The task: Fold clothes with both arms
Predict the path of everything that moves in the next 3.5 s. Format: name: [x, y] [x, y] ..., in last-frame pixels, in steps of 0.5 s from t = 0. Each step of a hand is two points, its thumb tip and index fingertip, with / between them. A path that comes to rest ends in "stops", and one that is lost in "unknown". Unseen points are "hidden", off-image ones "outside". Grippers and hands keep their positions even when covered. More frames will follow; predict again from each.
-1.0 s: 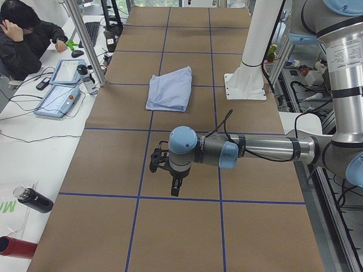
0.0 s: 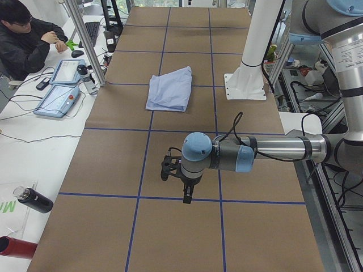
human hand on the left: [56, 35]/[58, 40] [60, 49]/[64, 53] stops

